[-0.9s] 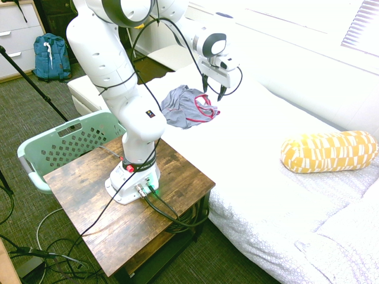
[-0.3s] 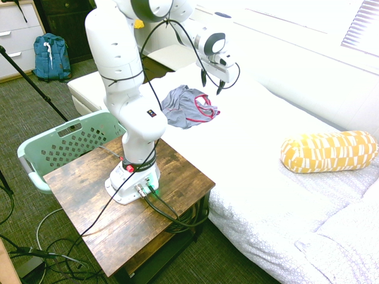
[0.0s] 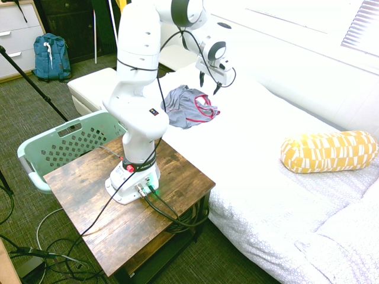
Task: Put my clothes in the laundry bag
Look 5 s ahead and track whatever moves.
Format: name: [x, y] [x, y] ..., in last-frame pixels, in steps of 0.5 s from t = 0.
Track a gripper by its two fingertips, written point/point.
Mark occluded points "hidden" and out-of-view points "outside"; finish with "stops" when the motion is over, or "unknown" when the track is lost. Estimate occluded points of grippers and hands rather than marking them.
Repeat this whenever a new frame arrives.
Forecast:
gray shirt with red trim: [188, 106] [188, 106] [188, 107] [187, 107] [187, 108] [187, 108] [187, 108] [185, 104] [178, 96] [151, 98] [93, 108]
robot gripper: [201, 87]/[214, 95] [197, 108]/[209, 116] [191, 116]/[202, 124] [181, 113]/[193, 122] [177, 112]/[188, 121] [178, 115]/[185, 120] [180, 115]/[183, 117] [178, 100]/[181, 102] [168, 79]/[171, 80] [132, 72]/[135, 73] [77, 83]/[81, 84]

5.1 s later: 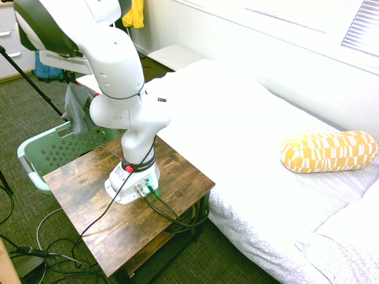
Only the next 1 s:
robot gripper: [69, 85]/[73, 85] [71, 93]/[76, 94] [73, 102]/[79, 103]

